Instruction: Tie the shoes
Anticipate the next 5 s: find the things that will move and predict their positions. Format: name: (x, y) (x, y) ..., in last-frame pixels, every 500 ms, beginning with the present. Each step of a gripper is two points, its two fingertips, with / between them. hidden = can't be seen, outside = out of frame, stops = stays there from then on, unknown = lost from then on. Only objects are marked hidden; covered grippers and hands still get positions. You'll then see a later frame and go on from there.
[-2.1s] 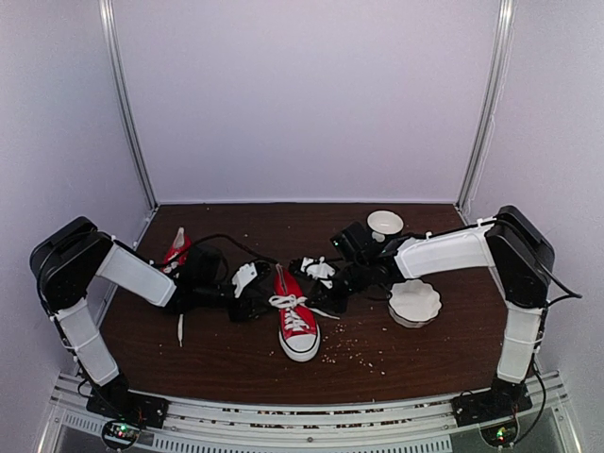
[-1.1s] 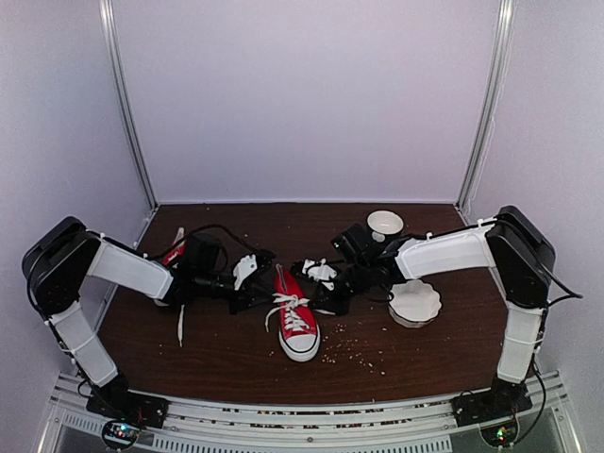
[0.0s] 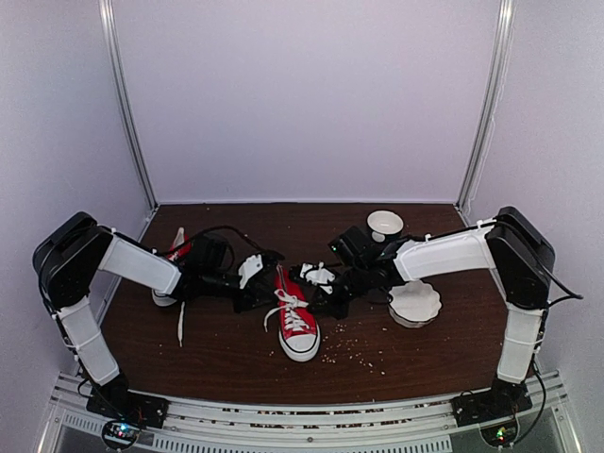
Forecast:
left gripper: (276, 302)/(277, 295) (273, 299)/(276, 294) (276, 302)/(279, 296) (278, 301)/(280, 297) (280, 300)/(281, 297) (281, 294)/(282, 292) (272, 286)/(273, 284) (269, 285)/(270, 283) (270, 288)/(271, 286) (271, 291)/(272, 288) (270, 294)/(271, 290)
right gripper: (306, 307)/(307, 310) (306, 308)/(307, 310) (308, 308)/(309, 310) (308, 308)/(309, 310) (308, 308)/(309, 310) (309, 308)/(309, 311) (306, 321)/(307, 324) (309, 325)/(310, 328) (314, 327)/(316, 329) (320, 328)/(322, 331) (322, 328)/(324, 331)

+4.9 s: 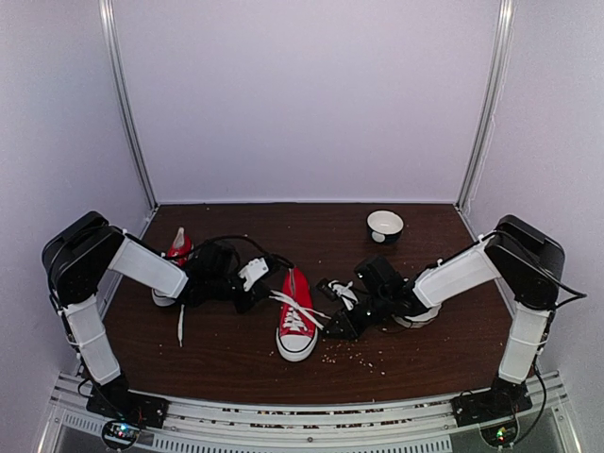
red sneaker with white laces: (297, 314) (297, 314) (297, 314) (297, 314) (297, 314) (317, 316) (344, 294) (350, 286) stops
red sneaker with white laces: (175, 270) (175, 270) (175, 270) (175, 270) (175, 270) (175, 270) (175, 270) (175, 270) (175, 270) (175, 269) (213, 278)
left gripper: (270, 293)/(271, 290) (273, 304)/(274, 296) (265, 303)/(267, 296) (220, 292)/(225, 271) (178, 300)/(185, 267) (182, 306)/(186, 280) (190, 307)/(194, 284) (184, 296)/(189, 272) (177, 282)/(183, 258) (176, 272)/(183, 252) (212, 281)/(219, 260)
right gripper: (322, 328)/(324, 331) (322, 328)/(324, 332) (323, 312)/(326, 316) (299, 277)/(308, 291) (279, 264)/(292, 284) (300, 264)/(311, 282) (329, 241)/(338, 259) (355, 210)/(364, 237) (365, 196)/(380, 230) (357, 216)/(382, 246) (357, 251)/(380, 276)

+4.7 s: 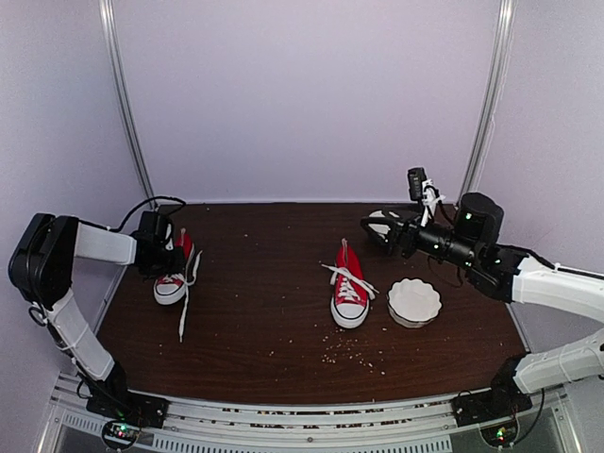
red sneaker with white laces: (176, 269) (239, 284) (247, 282) (250, 281) (251, 282) (251, 282) (251, 282) (251, 282) (251, 282) (257, 282) (270, 280)
left gripper: (177, 271)/(183, 251) (236, 288)/(244, 267) (248, 289)/(257, 269) (263, 278)/(265, 249) (244, 305)/(252, 278) (235, 302)/(244, 275) (232, 300)/(237, 274) (234, 300)/(240, 275) (245, 306)/(251, 280) (250, 305)/(258, 282) (263, 303)/(273, 287)
right gripper: (361, 221)/(388, 251) (354, 273)/(375, 292) (352, 295)/(373, 312) (350, 308)/(372, 323) (301, 291)/(313, 304) (298, 300)/(305, 314) (302, 304)/(307, 314) (300, 304)/(303, 308) (294, 286)/(296, 289) (295, 276)/(297, 279) (297, 271)/(299, 274)

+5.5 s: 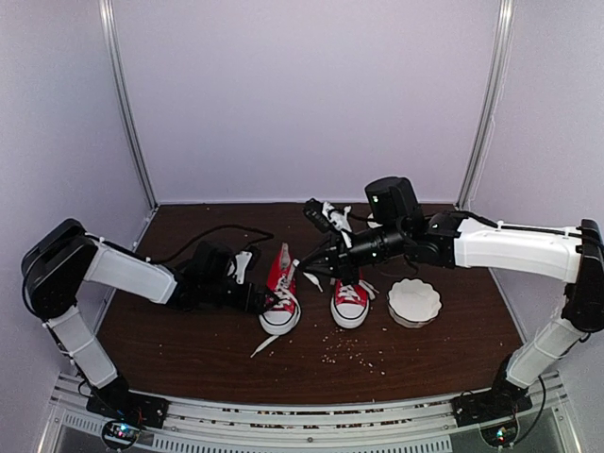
left gripper: (267, 311)/(279, 299) (246, 300)/(261, 282) (252, 348)/(265, 334) (257, 356)/(270, 346) (262, 348)/(265, 345) (262, 312)/(265, 309) (203, 251)/(206, 248) (214, 263)/(217, 260) (220, 261)/(222, 258) (248, 273)/(250, 270) (281, 285)/(283, 282)
right gripper: (297, 264)/(299, 267) (303, 254)/(305, 257) (306, 253)/(308, 256) (309, 250)/(311, 253) (312, 249)/(314, 252) (319, 244)/(321, 246) (316, 245)/(317, 248) (276, 245)/(278, 249) (253, 230)/(255, 233) (267, 219)/(269, 222) (278, 209)/(280, 212)

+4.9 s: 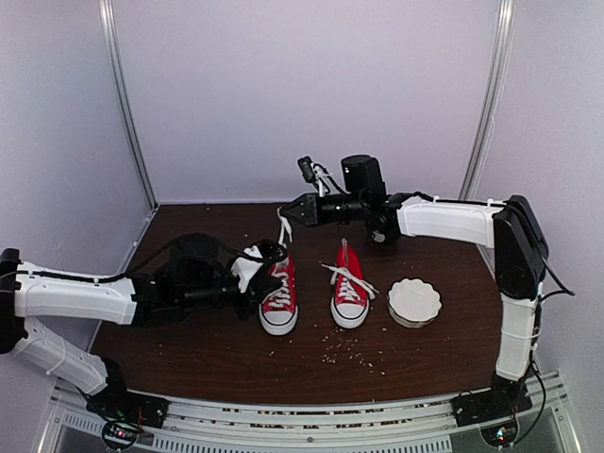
left gripper: (280, 285)/(282, 282) (289, 282)/(291, 279) (285, 293)/(287, 289) (254, 289)/(261, 283) (260, 296)/(269, 288) (267, 288)/(273, 283) (265, 291)/(270, 287) (263, 295)/(267, 291) (261, 298)/(264, 294) (264, 294)/(267, 290) (275, 283)/(278, 279)
right gripper: (278, 210)/(280, 212) (279, 203)/(281, 206) (279, 203)/(281, 206) (283, 218)/(285, 221) (281, 230)/(283, 233) (282, 234)/(284, 237) stops

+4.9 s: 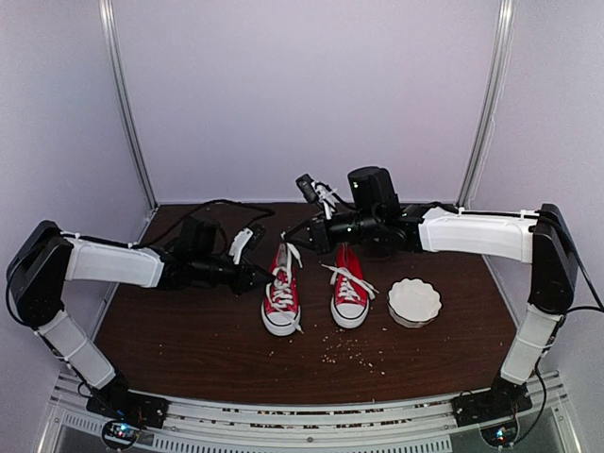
left gripper: (273, 280)/(276, 277) (282, 296)/(286, 292) (290, 314)/(296, 309) (285, 313)/(290, 308) (263, 299)/(269, 295) (259, 292)/(265, 288) (270, 292)/(276, 289) (277, 293)/(282, 290) (282, 280)/(284, 277) (277, 277)/(280, 275) (273, 277)/(276, 274)
right gripper: (283, 235)/(285, 238) (285, 233)/(287, 236) (286, 231)/(288, 234) (287, 229)/(289, 232) (287, 229)/(289, 232) (287, 230)/(289, 233) (288, 232)/(290, 235) (292, 228)/(294, 231) (293, 222)/(295, 225) (294, 226)/(296, 229) (300, 220)/(303, 224)

